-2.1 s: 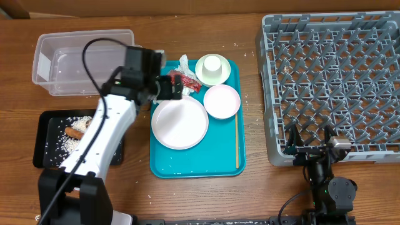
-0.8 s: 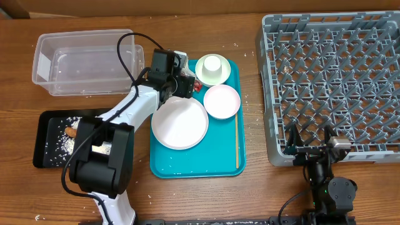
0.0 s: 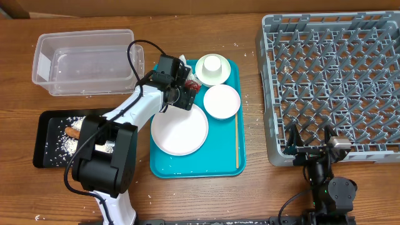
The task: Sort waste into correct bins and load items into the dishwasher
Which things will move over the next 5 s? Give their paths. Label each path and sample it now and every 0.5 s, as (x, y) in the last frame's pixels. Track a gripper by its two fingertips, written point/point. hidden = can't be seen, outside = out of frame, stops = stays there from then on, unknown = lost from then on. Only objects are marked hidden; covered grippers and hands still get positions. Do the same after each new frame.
crumpled white napkin: hidden hidden (171, 95) (168, 89) hidden hidden (112, 65) stops
robot's left gripper: (172, 93)/(191, 99) (175, 94)/(186, 97) (180, 91)/(180, 91) (176, 80)/(176, 80) (139, 45)/(139, 45) (81, 48)/(114, 42) (146, 62)/(174, 65) (171, 71)/(194, 85) (172, 67)/(184, 89) (175, 75)/(182, 89) (179, 83)/(180, 83)

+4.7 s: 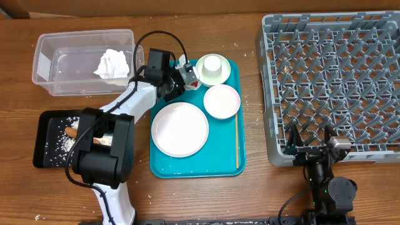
red wrapper: (181, 81) (183, 83) hidden hidden hidden (78, 69) stops
robot's left gripper: (177, 78)/(181, 86) (183, 87)/(183, 88) (177, 67)/(177, 67) (94, 41)/(105, 40) (98, 47)/(128, 43) (166, 63)/(188, 70) (175, 82)/(194, 93) (177, 86)/(186, 91) (178, 83)/(178, 83) (134, 29)/(134, 29) (74, 47)/(87, 43)

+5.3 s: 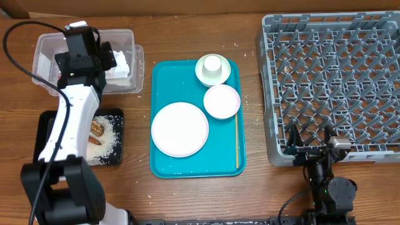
robot's left gripper: (70, 60)/(102, 51) (57, 79)/(84, 58) (53, 92)/(79, 70) stops
robot's right gripper: (293, 125)/(325, 126) (293, 125)/(325, 125) (293, 125)/(325, 126) (294, 123)/(326, 124) (281, 142)/(285, 127) (297, 137)/(306, 118) (257, 92)/(287, 92) (210, 91)/(239, 86) (202, 105)/(226, 100) (197, 106)/(214, 103) (204, 104)/(207, 103)

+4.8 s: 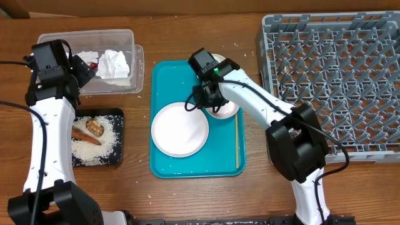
pink bowl: (222, 102) (223, 103) (226, 92) (286, 41) (326, 17) (326, 22) (325, 26) (332, 34) (338, 56) stops
robot's right gripper: (201, 104)/(210, 103) (206, 106)/(206, 106) (210, 91)/(210, 91) (295, 27)/(295, 27) (329, 11)/(329, 11) (334, 13)/(334, 13) (331, 21)/(331, 21) (350, 24)/(350, 27) (378, 30)/(381, 37) (336, 23)/(352, 34) (218, 36)/(246, 34)

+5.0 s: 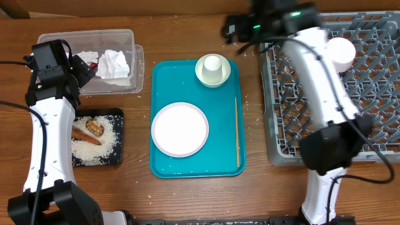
white cup: (212, 66) (212, 66) (267, 49) (322, 32) (377, 15) (392, 50) (382, 65) stops
pale green bowl: (212, 71) (212, 71) (212, 71) (212, 71) (212, 71) (212, 71) (212, 71) (212, 71) (212, 71) (216, 66) (233, 43)
robot's right gripper: (218, 36)/(246, 34) (198, 68)/(224, 66) (205, 68)/(223, 67) (214, 52)/(232, 52) (386, 1)/outside outside (368, 27)/(390, 45) (231, 25)/(257, 28) (181, 71)/(205, 67) (195, 79)/(200, 77) (210, 43)/(210, 43)

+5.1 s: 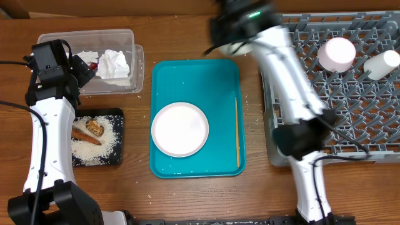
pale green bowl: (236, 39) (290, 49) (331, 60) (334, 71) (341, 80) (343, 82) stops
robot's right gripper: (227, 30)/(227, 30) (361, 28)/(361, 28) (335, 51)/(335, 51) (356, 58)/(355, 60) (384, 62)/(385, 66) (385, 41)/(391, 46) (350, 73)/(352, 74) (353, 76)/(353, 76) (356, 74)/(356, 74) (371, 84)/(371, 84) (326, 60)/(329, 62)

